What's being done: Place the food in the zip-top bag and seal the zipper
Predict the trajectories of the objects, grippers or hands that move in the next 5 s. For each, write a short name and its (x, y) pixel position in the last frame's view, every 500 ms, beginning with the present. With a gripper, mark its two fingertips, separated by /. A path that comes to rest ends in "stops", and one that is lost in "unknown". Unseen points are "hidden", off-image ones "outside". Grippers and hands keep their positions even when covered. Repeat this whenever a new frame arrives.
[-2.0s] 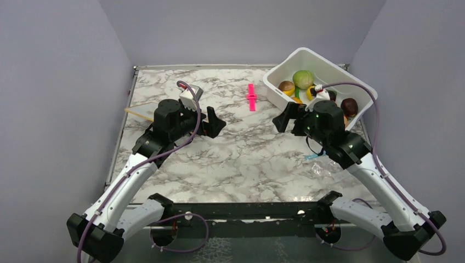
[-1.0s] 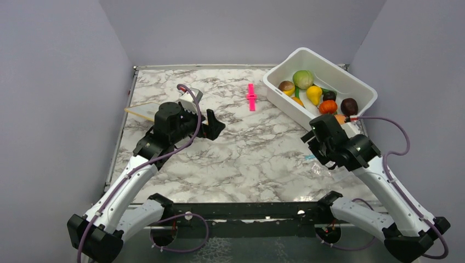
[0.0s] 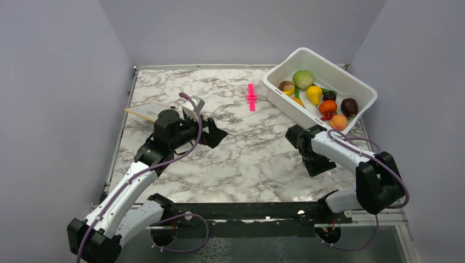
clear zip-top bag with blue zipper: (329, 167) (329, 167) (329, 167) (326, 167) (313, 159) (290, 157) (277, 163) (274, 156) (262, 130) (251, 126) (251, 128)
robot's left gripper: (211, 123)/(227, 132) (211, 123)/(227, 133) (211, 123)/(227, 133) (211, 124)/(227, 134) (215, 123)/(229, 132) (240, 132)/(244, 152) (251, 143)/(251, 152) (248, 141)/(248, 141) (241, 118)/(241, 118) stops
robot's right gripper: (312, 162)/(317, 174) (314, 163)/(316, 170) (316, 164)/(317, 165) (309, 154)/(310, 155) (290, 137)/(291, 138) (272, 138)/(272, 138) (268, 146)/(268, 146) (265, 131)/(272, 126) (270, 110)/(279, 109) (268, 108)/(277, 109) (256, 114)/(262, 116)

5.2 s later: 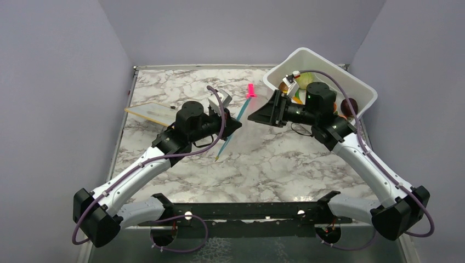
clear zip-top bag with blue zipper: (251, 129) (251, 134) (253, 138) (255, 146) (255, 148) (249, 142) (246, 140) (245, 142) (244, 144) (245, 145) (249, 148)
robot's left gripper: (242, 123)/(242, 123) (245, 129)/(245, 129) (247, 135)/(247, 135) (244, 141)/(245, 144) (243, 142)/(243, 142) (237, 137)/(237, 137) (238, 137)/(238, 137) (241, 137)/(241, 137) (243, 138)/(243, 138) (240, 139)/(244, 144) (241, 145)/(243, 149)
robot's right gripper: (249, 117)/(255, 120) (242, 119)/(247, 121) (241, 124)/(242, 124) (242, 127)/(242, 127) (242, 126)/(243, 126) (243, 125)/(245, 131) (244, 129)/(246, 135) (243, 128)/(245, 132) stops

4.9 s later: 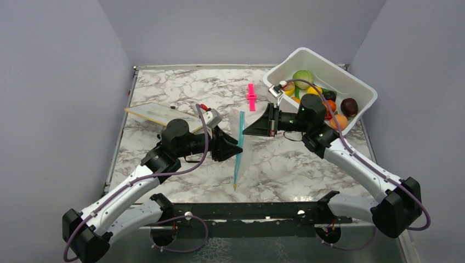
clear zip-top bag with blue zipper: (248, 147) (257, 151) (258, 150) (248, 139) (242, 137) (235, 134) (233, 133) (236, 133) (240, 132) (240, 129) (241, 123)
robot's left gripper: (240, 143)/(243, 149) (244, 153)/(244, 153) (242, 152)/(242, 152) (238, 149)/(238, 149) (239, 139)/(239, 139) (240, 134)/(240, 134) (239, 131)/(239, 131) (238, 131)/(238, 131) (234, 132)/(239, 134) (239, 135)/(239, 135) (231, 129)/(231, 129)
robot's right gripper: (243, 132)/(243, 132) (244, 133)/(244, 133) (246, 136)/(246, 136) (251, 137)/(251, 136) (250, 145)/(252, 142) (241, 145)/(244, 141) (236, 146)/(240, 143) (237, 144)/(238, 144) (240, 144)/(240, 144) (240, 144)/(241, 143) (252, 138)/(252, 138)

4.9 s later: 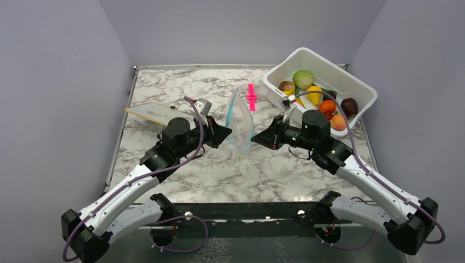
clear zip-top bag with blue zipper: (240, 124) (240, 121) (238, 122) (240, 122) (245, 119) (241, 132) (241, 127) (237, 128) (229, 131) stops
robot's left gripper: (231, 129)/(231, 129) (235, 130)/(235, 130) (239, 127)/(239, 127) (239, 124)/(239, 124) (232, 114)/(232, 114) (236, 121)/(246, 126) (238, 114)/(238, 114) (232, 114)/(232, 114) (233, 119)/(233, 119) (234, 123)/(234, 123) (234, 124)/(234, 124)
robot's right gripper: (252, 138)/(252, 138) (252, 139)/(254, 139) (245, 122)/(252, 122) (249, 112)/(252, 112) (265, 117)/(266, 117) (251, 126)/(252, 126) (256, 126)/(257, 126) (261, 139)/(262, 139) (252, 120)/(262, 120) (260, 98)/(276, 96) (282, 82)/(301, 81)

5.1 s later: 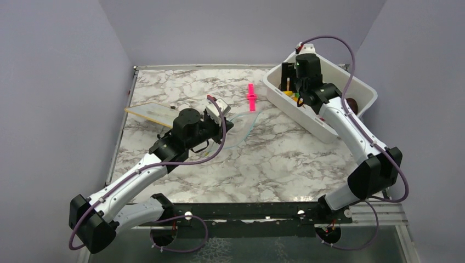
clear zip-top bag with blue zipper: (231, 133) (231, 133) (233, 134) (233, 134) (234, 134) (234, 134) (234, 134) (235, 135) (238, 133) (246, 128) (252, 128)
yellow toy fruit: hidden hidden (314, 95) (314, 95) (314, 95) (315, 95) (317, 93) (319, 91) (308, 91) (293, 92) (285, 97)
robot's left gripper: (234, 124)/(234, 124) (236, 126)/(236, 126) (236, 126)/(236, 126) (236, 126)/(236, 126) (236, 127)/(236, 127) (237, 127)/(237, 127) (237, 127)/(237, 127) (237, 127)/(237, 127) (241, 125)/(241, 125) (250, 116)/(250, 116) (255, 118)/(255, 118)
robot's right gripper: (284, 81)/(303, 80) (298, 83)/(317, 84) (303, 88)/(320, 89) (304, 91)/(321, 93) (307, 91)/(322, 92) (308, 91)/(321, 92) (313, 86)/(325, 88) (315, 82)/(328, 85) (304, 88)/(316, 90) (292, 91)/(300, 90) (288, 98)/(292, 93)

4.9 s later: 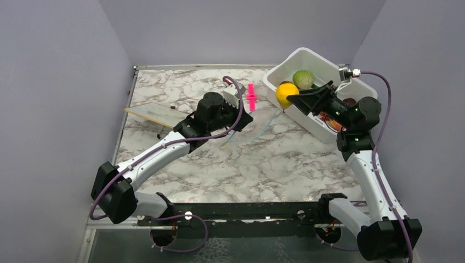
clear zip-top bag with blue zipper: (251, 128) (252, 128) (253, 131) (254, 134) (254, 138) (254, 137) (254, 136) (252, 137) (248, 143) (247, 147) (246, 147)
yellow toy fruit: (287, 95) (276, 104) (267, 113) (267, 119) (268, 121) (270, 114) (264, 124) (251, 141) (250, 149) (250, 155) (249, 154)
robot's left gripper: (253, 118)/(253, 118) (256, 119)/(256, 119) (258, 120)/(258, 120) (257, 120)/(257, 120) (258, 120)/(258, 120) (258, 120)/(258, 120) (258, 121)/(258, 121) (255, 123)/(255, 123) (247, 131)/(247, 131) stops
robot's right gripper: (290, 95)/(294, 92) (277, 105)/(279, 98) (269, 115)/(272, 106) (268, 123)/(273, 115) (269, 125)/(274, 117) (271, 115)/(277, 109) (270, 113)/(278, 106) (273, 101)/(280, 97) (292, 83)/(308, 83) (309, 92)/(325, 93) (316, 99)/(336, 101)

